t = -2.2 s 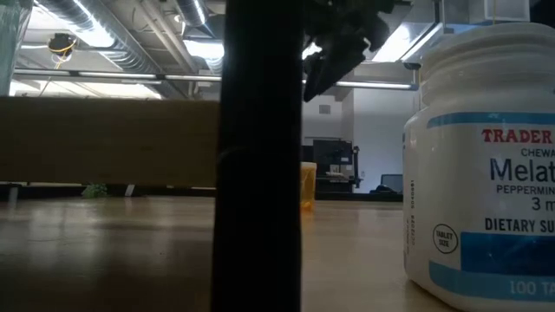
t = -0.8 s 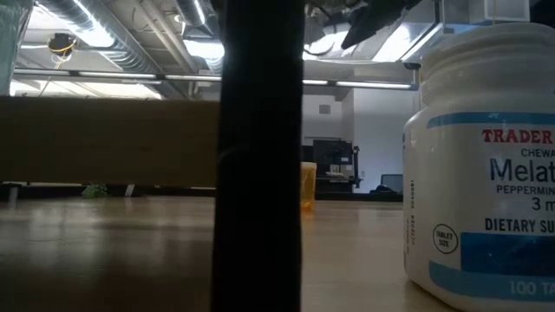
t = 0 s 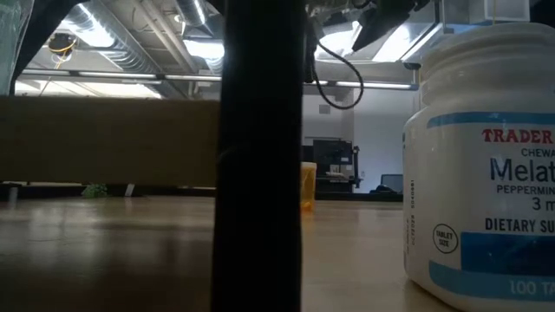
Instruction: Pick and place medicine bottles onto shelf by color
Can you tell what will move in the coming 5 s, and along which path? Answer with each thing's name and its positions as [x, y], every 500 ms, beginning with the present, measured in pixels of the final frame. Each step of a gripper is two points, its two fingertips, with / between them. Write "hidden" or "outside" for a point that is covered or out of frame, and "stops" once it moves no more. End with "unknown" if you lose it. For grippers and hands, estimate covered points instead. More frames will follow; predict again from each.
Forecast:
robot's left gripper: [284, 140]/[281, 133] [289, 143]/[286, 139] [292, 143]/[290, 138] [293, 143]/[291, 134] [299, 159]/[297, 147] [304, 174]/[303, 169] [303, 178]/[303, 176] [305, 177]/[306, 176] [300, 178]/[301, 177] [281, 155]/[282, 151] [247, 110]/[250, 102]
robot's right gripper: [362, 45]/[354, 51] [366, 32]/[356, 42] stops

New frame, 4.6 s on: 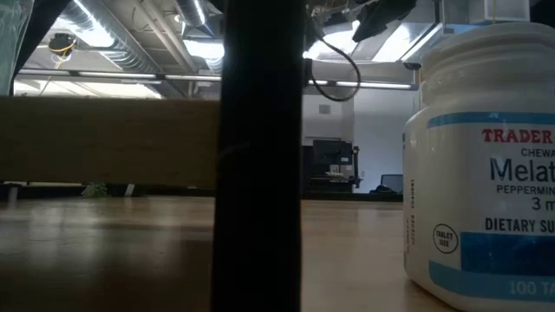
orange pill bottle: hidden hidden [189, 68] [90, 66] hidden hidden hidden hidden hidden hidden hidden
robot's left gripper: [277, 145]/[278, 141] [240, 100]/[243, 93] [197, 68]/[199, 56] [104, 69]/[106, 53] outside outside outside outside outside stops
robot's right gripper: [365, 32]/[355, 41] [362, 30]/[352, 39] [365, 2]/[351, 18] outside/[353, 6] outside/[351, 1] outside/[350, 1] outside outside outside outside outside

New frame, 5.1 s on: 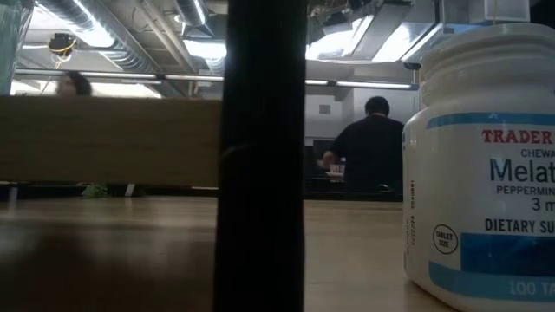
wooden shelf with black frame: [154, 143] [154, 142] [154, 142] [154, 142] [153, 142] [152, 142] [152, 142] [151, 142] [144, 144] stops

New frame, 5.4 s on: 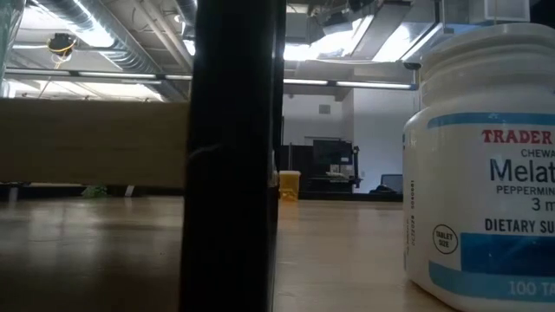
robot's left gripper: outside outside outside outside outside outside outside [78, 59]/[70, 21] [165, 80]/[166, 58] [203, 76]/[207, 54] [205, 75]/[206, 55]
robot's right gripper: outside outside outside outside outside outside outside outside outside outside outside/[392, 5]

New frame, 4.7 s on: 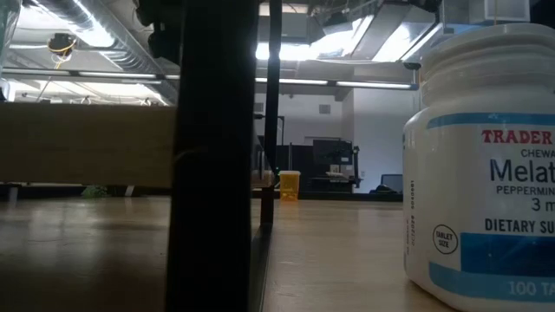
robot's left gripper: [203, 75]/[207, 53] [208, 78]/[208, 62] [211, 87]/[212, 75] [209, 92]/[215, 79] stops
robot's right gripper: outside [386, 14]/[395, 32] [409, 69]/[426, 76] [394, 58]/[390, 75] [351, 68]/[349, 78] [398, 74]/[397, 85] [429, 66]/[430, 77] [466, 115]/[475, 118] [487, 151]/[497, 153] [497, 173]/[506, 173] [494, 187]/[504, 187]

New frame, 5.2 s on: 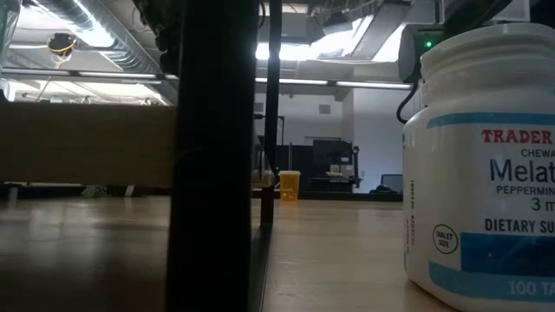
pink pill bottle: hidden hidden hidden [318, 133] [302, 167] [302, 182] [300, 185] [298, 186] stops
robot's left gripper: [208, 92]/[216, 79] [208, 92]/[216, 79] [208, 92]/[215, 79] [204, 87]/[209, 71] [193, 73]/[197, 55] [193, 71]/[197, 52] [193, 71]/[197, 53] [193, 71]/[197, 53] [193, 71]/[197, 53] [194, 70]/[196, 54] [203, 83]/[202, 68]
robot's right gripper: [495, 187]/[502, 187] [488, 187]/[494, 187] [417, 134]/[423, 139] [328, 116]/[332, 121] [296, 157]/[300, 160] [299, 173]/[303, 175] [299, 177]/[303, 179] [294, 177]/[299, 179] [291, 173]/[298, 177] [278, 126]/[285, 130] [291, 65]/[300, 70]

